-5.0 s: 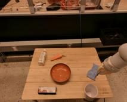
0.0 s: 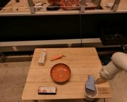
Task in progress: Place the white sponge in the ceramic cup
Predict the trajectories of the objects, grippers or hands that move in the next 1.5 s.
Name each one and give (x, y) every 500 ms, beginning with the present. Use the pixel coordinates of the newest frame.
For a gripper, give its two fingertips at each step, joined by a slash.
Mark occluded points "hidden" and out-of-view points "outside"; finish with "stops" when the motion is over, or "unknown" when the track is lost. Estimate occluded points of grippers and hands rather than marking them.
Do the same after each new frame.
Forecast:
robot's right gripper: (96, 84)/(95, 84) (96, 85)/(95, 84) (95, 84)/(94, 84) (96, 85)/(90, 84)

